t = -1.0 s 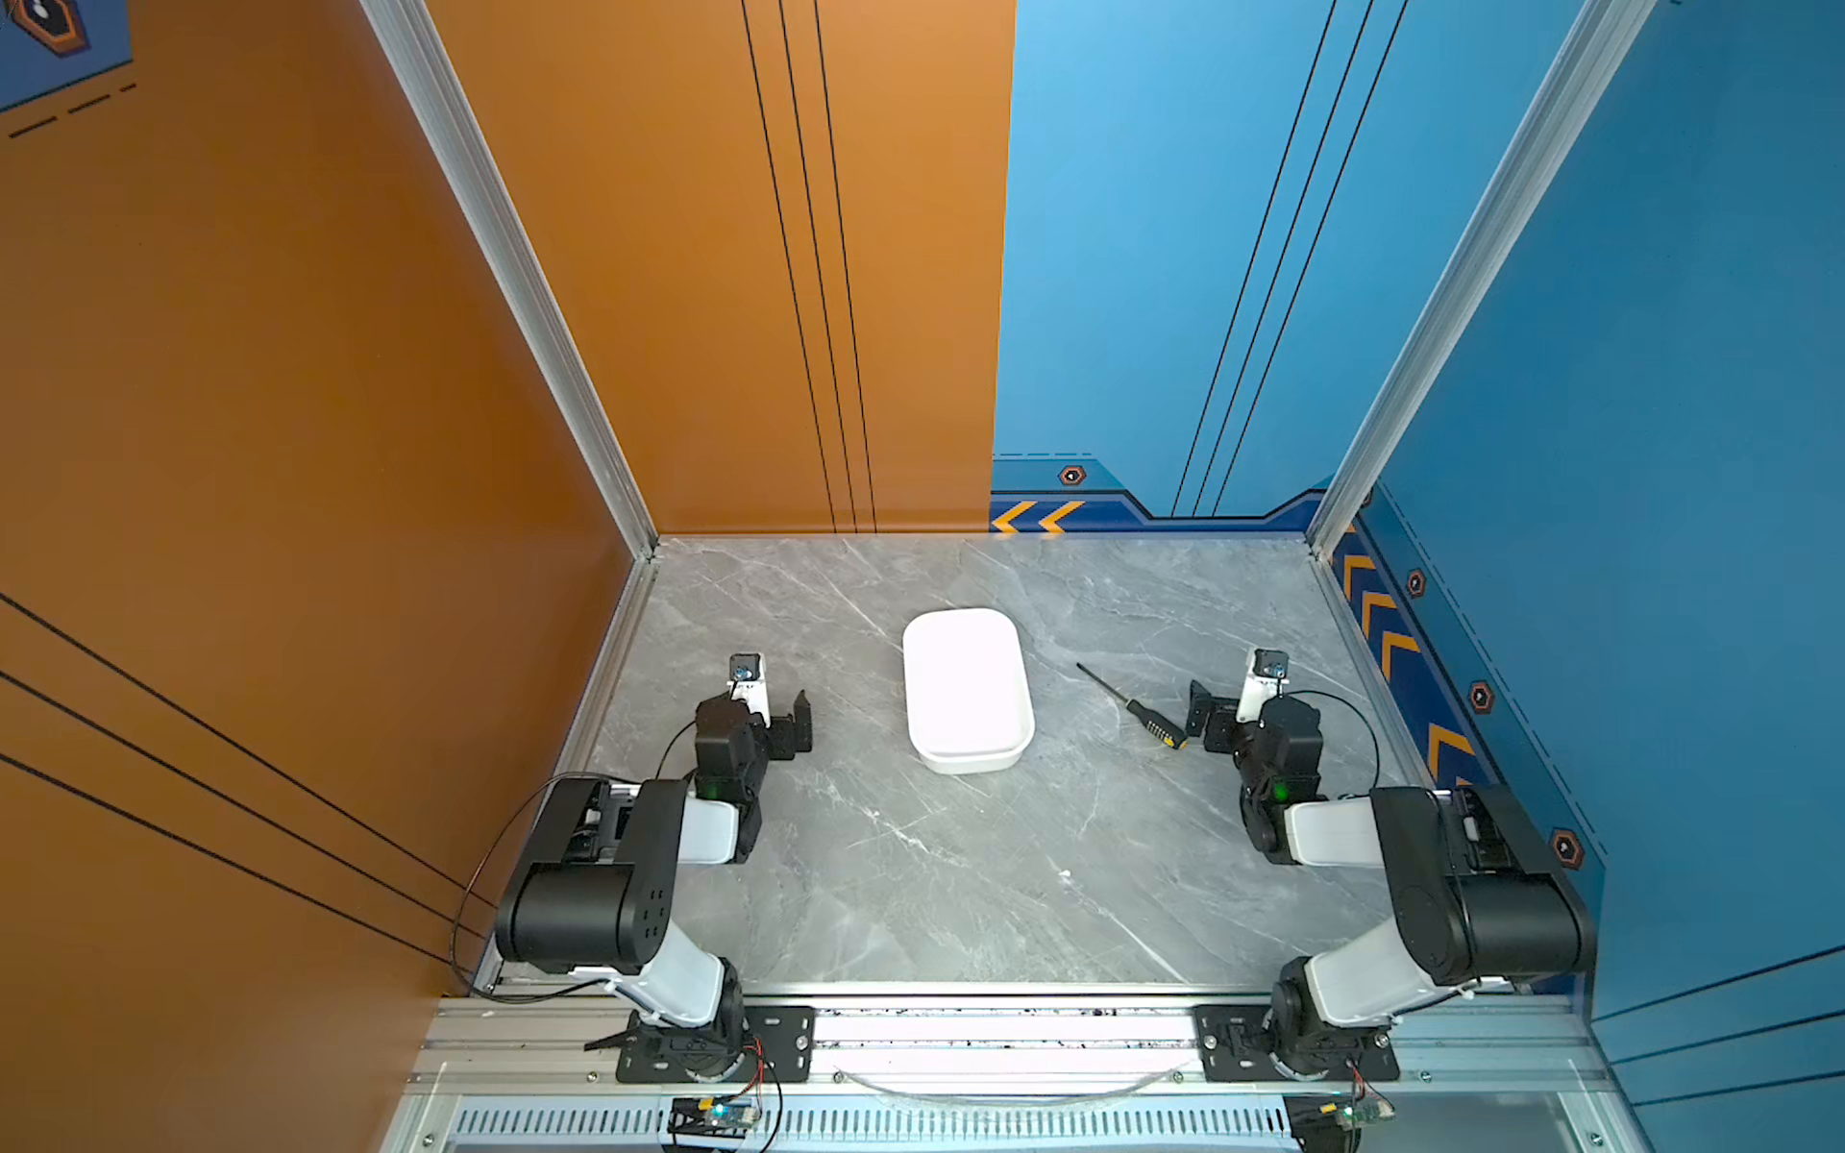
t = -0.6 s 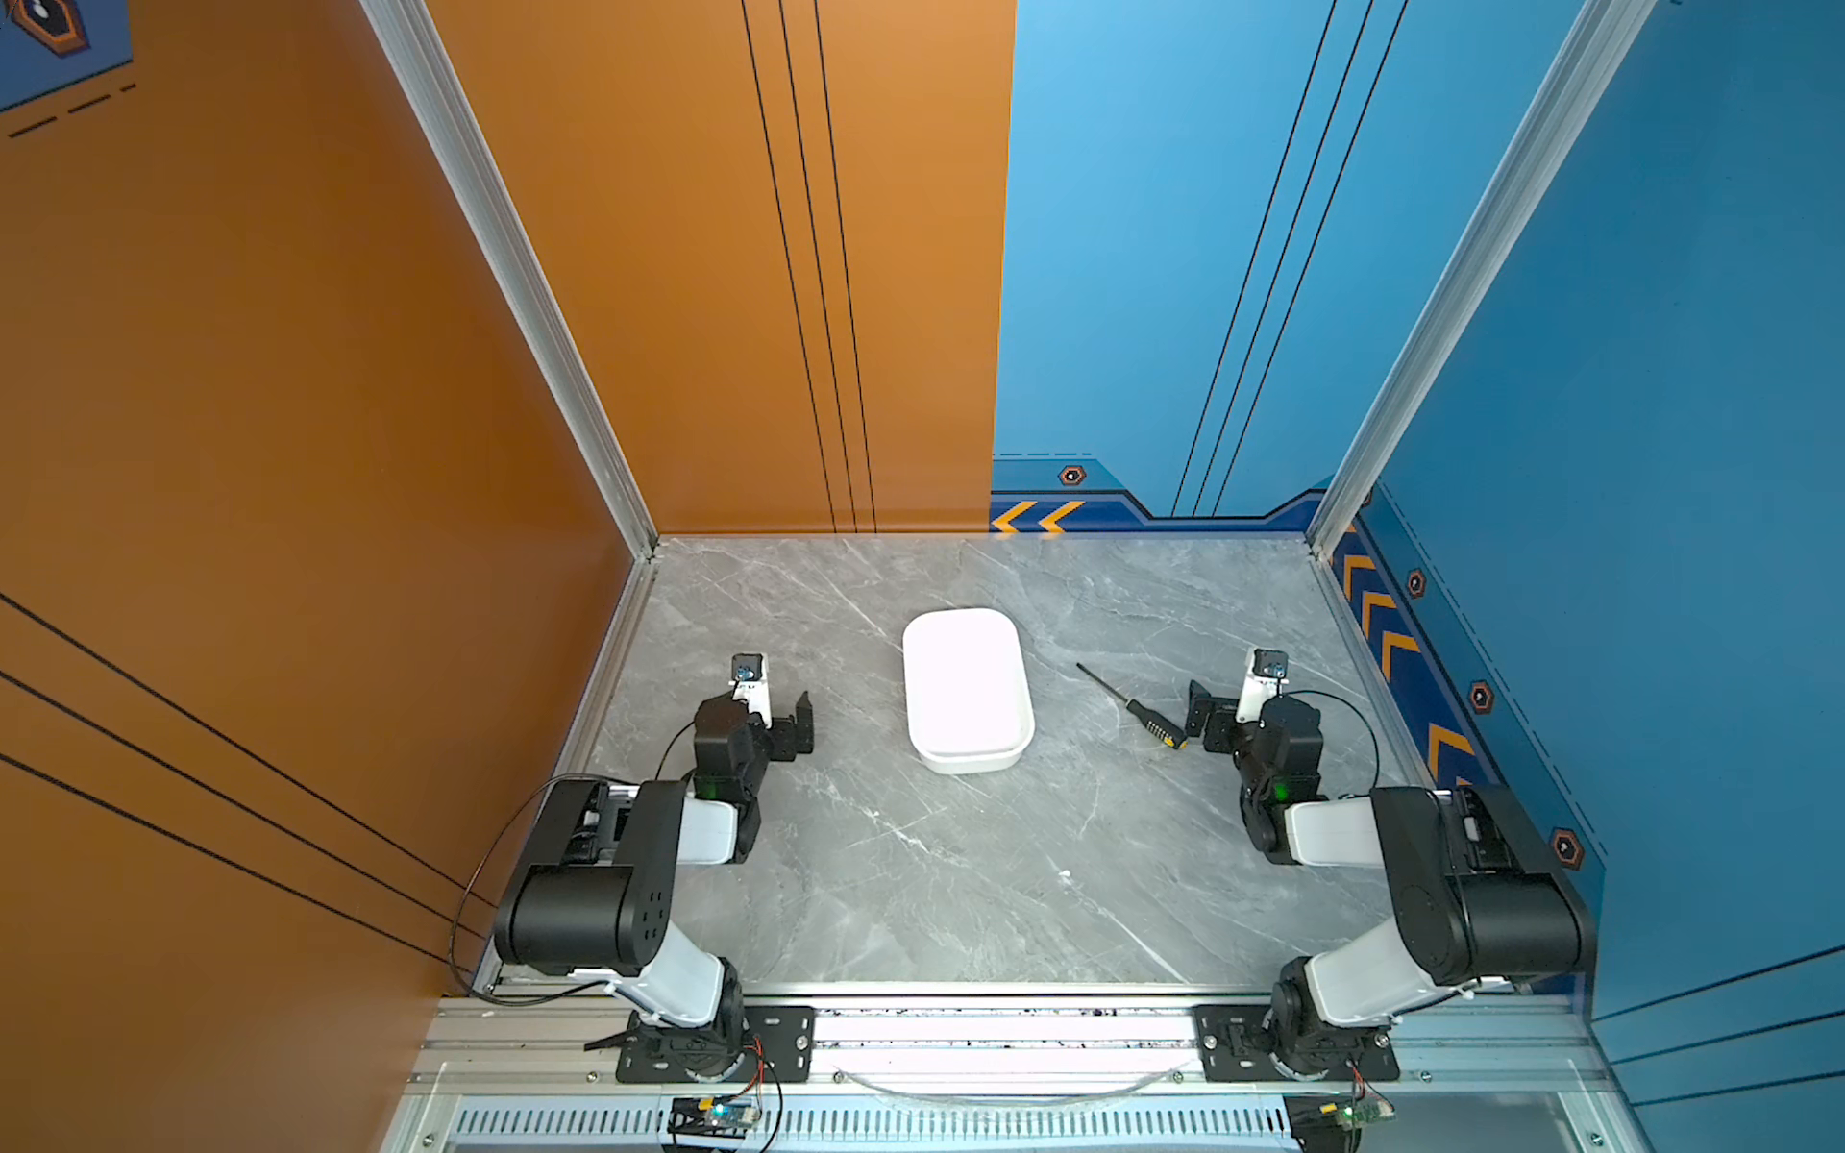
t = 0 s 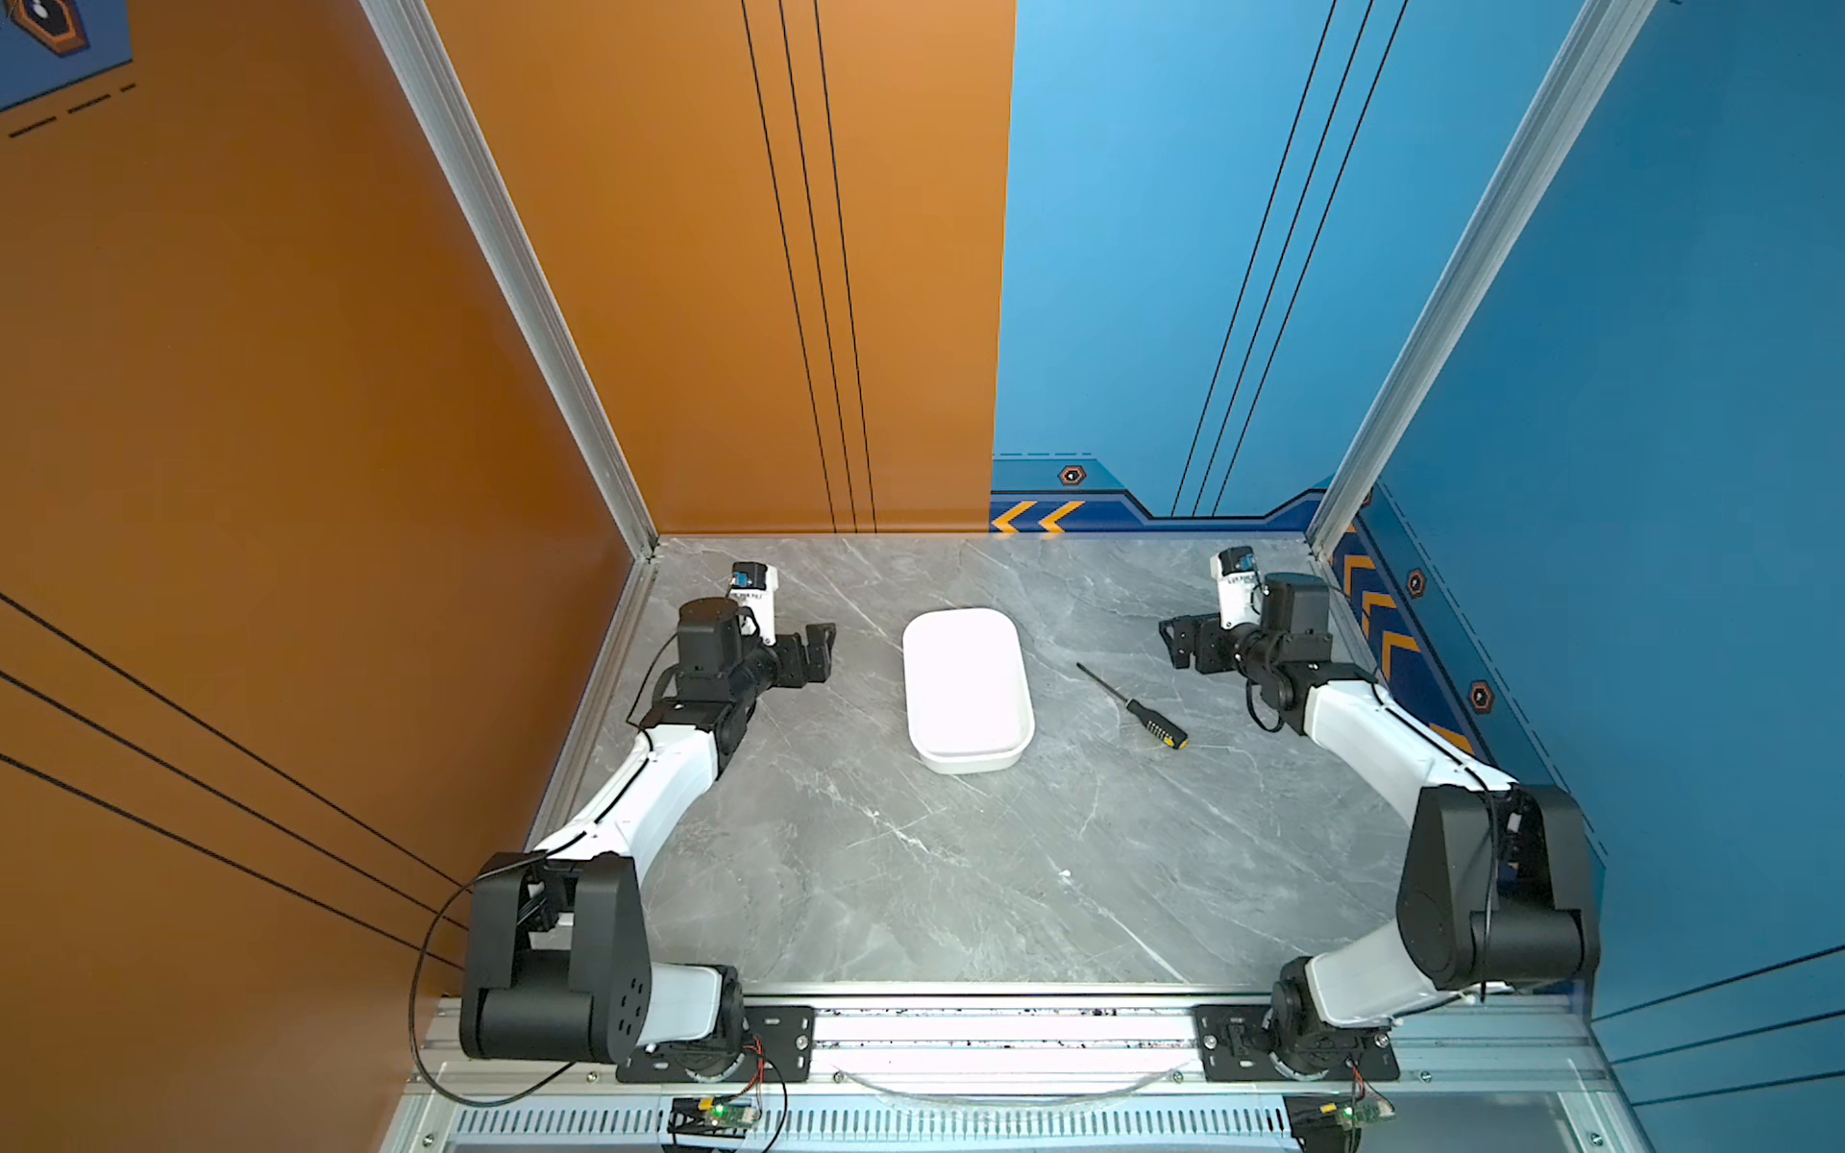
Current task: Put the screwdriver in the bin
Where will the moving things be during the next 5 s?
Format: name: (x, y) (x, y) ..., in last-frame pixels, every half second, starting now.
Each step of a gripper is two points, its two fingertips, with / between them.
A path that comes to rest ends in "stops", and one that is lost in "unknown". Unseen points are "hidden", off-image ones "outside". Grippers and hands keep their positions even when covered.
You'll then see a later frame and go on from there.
black and yellow screwdriver: (1136, 709) (1136, 709) (1136, 709) (1136, 706) (1139, 706) (1139, 706) (1074, 633) (989, 617) (977, 660) (977, 685) (977, 698)
left gripper: (833, 626)/(827, 649) (873, 646)/(896, 666) (888, 649)/(917, 669) (894, 649)/(922, 672) (894, 649)/(922, 672) (891, 646)/(922, 669) (868, 630)/(906, 649) (852, 635)/(893, 652) stops
right gripper: (1159, 623)/(1170, 649) (1133, 686)/(1127, 712) (1127, 709)/(1127, 732) (1133, 712)/(1136, 735) (1136, 715)/(1150, 726) (1139, 718)/(1153, 721) (1068, 652)/(1085, 655) (980, 639)/(998, 642) (968, 681)/(988, 683) (966, 703)/(986, 706) (966, 715)/(986, 718)

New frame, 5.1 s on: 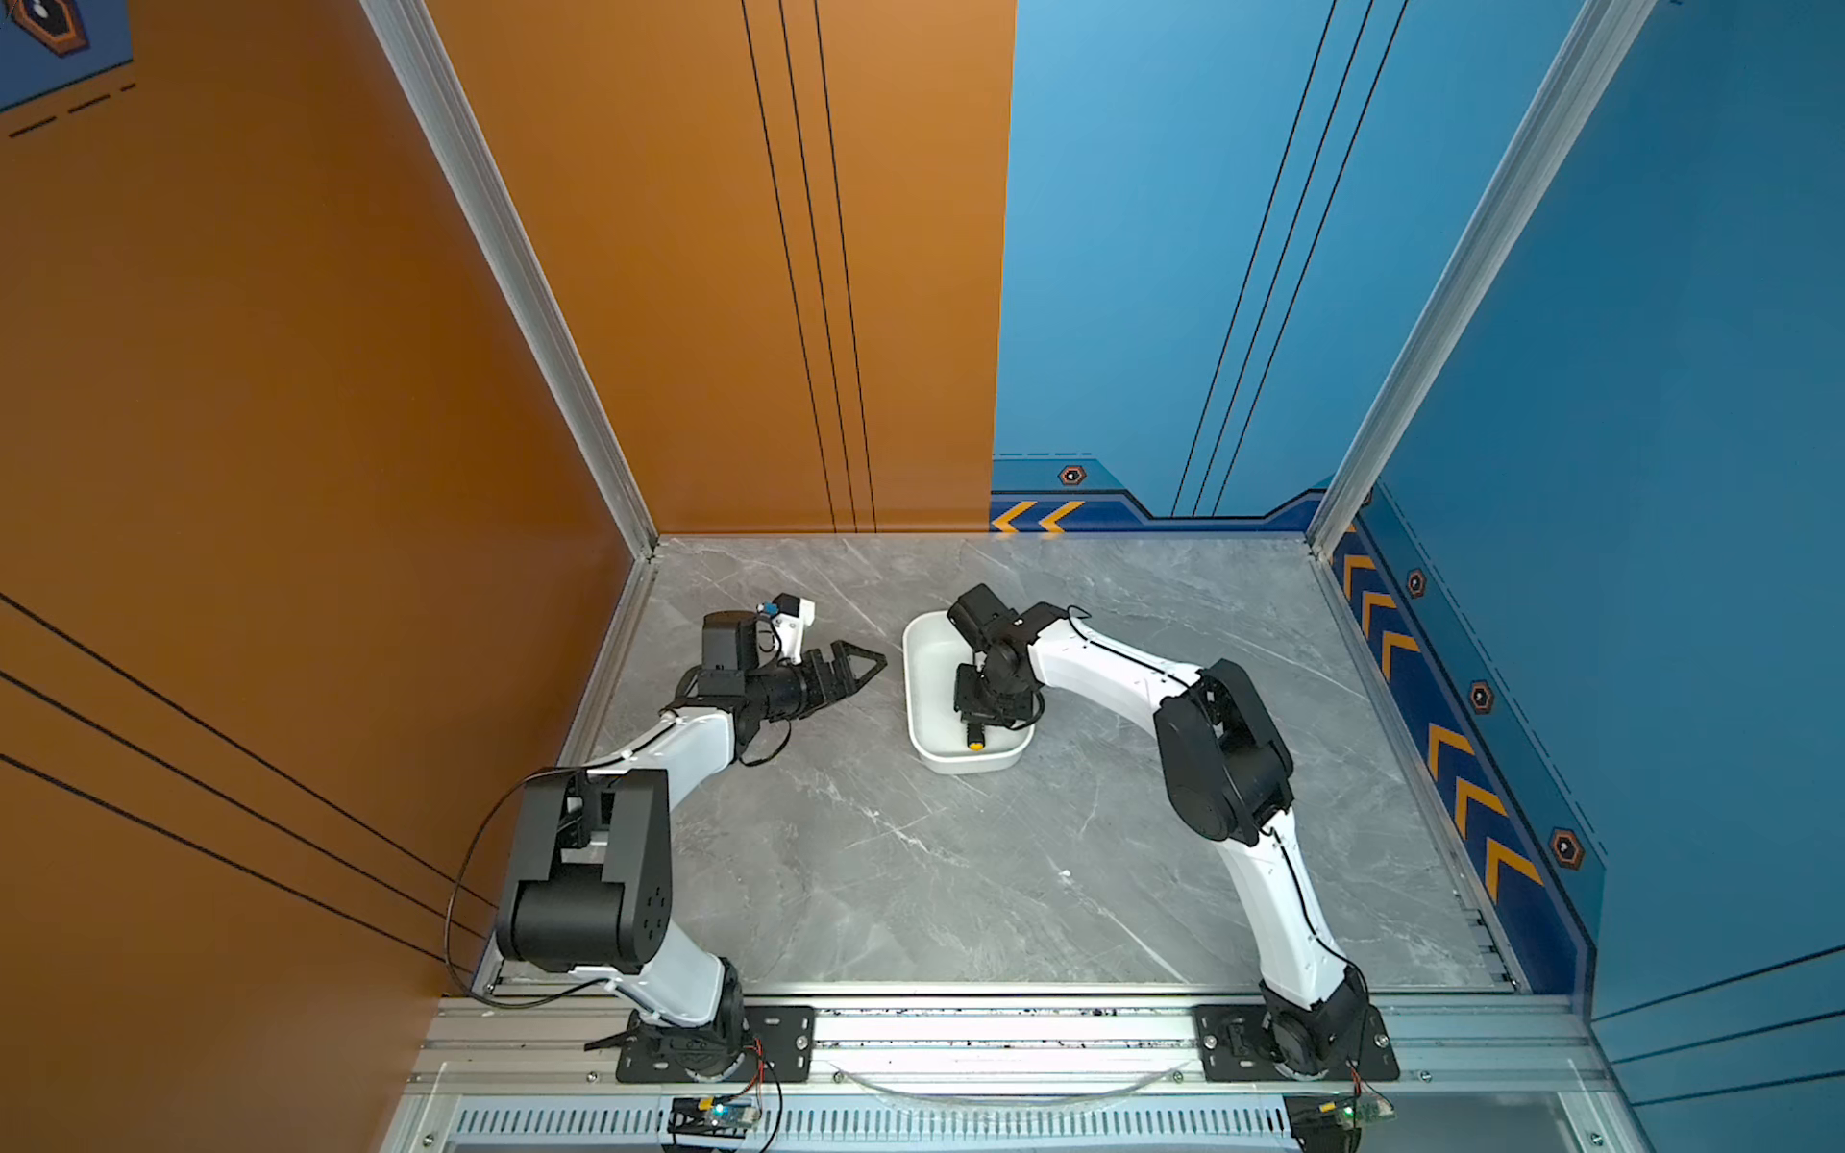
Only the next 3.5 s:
left gripper: (848, 643)/(885, 660) (842, 643)/(882, 663) (805, 647)/(834, 658) (784, 670)/(797, 682) (773, 688)/(778, 708) (773, 696)/(776, 716) (788, 695)/(791, 716) (804, 692)/(807, 715)
right gripper: (966, 718)/(986, 721) (960, 715)/(992, 721) (996, 643)/(1013, 656) (1114, 630)/(1114, 654) (1195, 681)/(1194, 706) (1198, 692)/(1194, 718) (1198, 686)/(1192, 712) (1196, 677)/(1191, 703)

